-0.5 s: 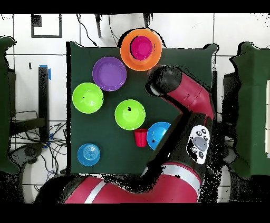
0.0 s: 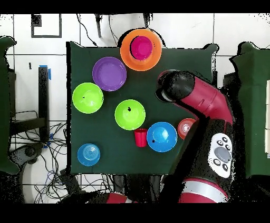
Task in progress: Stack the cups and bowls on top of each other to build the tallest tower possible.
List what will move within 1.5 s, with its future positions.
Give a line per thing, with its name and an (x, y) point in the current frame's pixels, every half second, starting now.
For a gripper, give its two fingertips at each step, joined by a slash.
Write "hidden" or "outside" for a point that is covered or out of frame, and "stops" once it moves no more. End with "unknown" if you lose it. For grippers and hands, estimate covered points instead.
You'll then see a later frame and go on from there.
gripper: (169, 82)/(176, 88) (170, 76)/(178, 81) (164, 76)/(172, 80) (161, 77)/(170, 81)

